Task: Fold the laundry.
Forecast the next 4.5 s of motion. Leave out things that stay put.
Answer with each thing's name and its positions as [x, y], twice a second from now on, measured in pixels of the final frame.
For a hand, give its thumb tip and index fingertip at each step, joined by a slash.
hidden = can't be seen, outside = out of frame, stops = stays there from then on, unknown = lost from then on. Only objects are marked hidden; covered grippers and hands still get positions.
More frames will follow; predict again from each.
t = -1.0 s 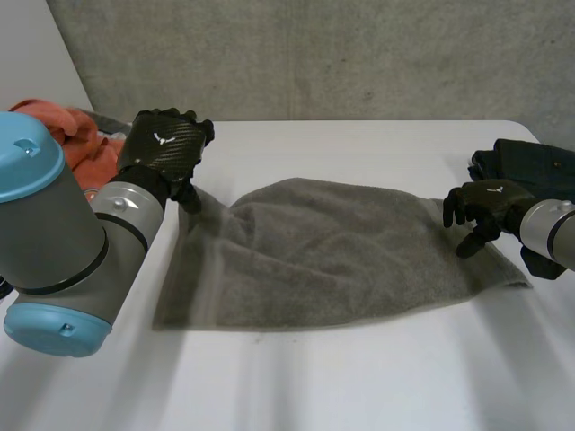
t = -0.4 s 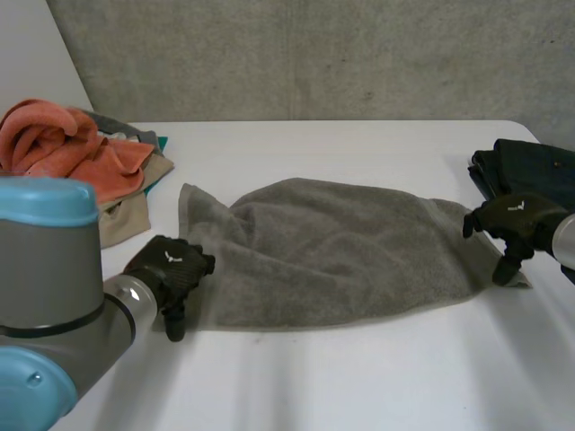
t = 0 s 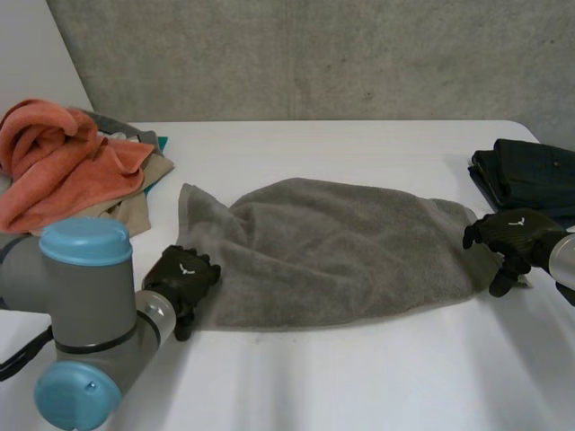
grey towel: [325, 257] [327, 254] [340, 242] [287, 194] [285, 202] [324, 251] [304, 82] [314, 138] [325, 209] [328, 242]
left robot hand: [182, 337]/[216, 276] [190, 300]/[213, 257] [181, 254]/[202, 227] [183, 78]/[205, 66] [180, 51]/[199, 42] [175, 178]/[189, 160] [135, 48]/[145, 39] [142, 129]/[152, 118] [150, 200]/[160, 185] [147, 218]/[159, 200]
right robot hand: [495, 292]/[466, 246] [491, 294]/[462, 248] [501, 290]/[468, 235] [414, 309]/[401, 250] [412, 283]/[412, 266] [477, 235]/[462, 219] [508, 73]/[499, 57] [487, 172]/[484, 154] [486, 236]/[481, 218] [506, 229]/[494, 213]

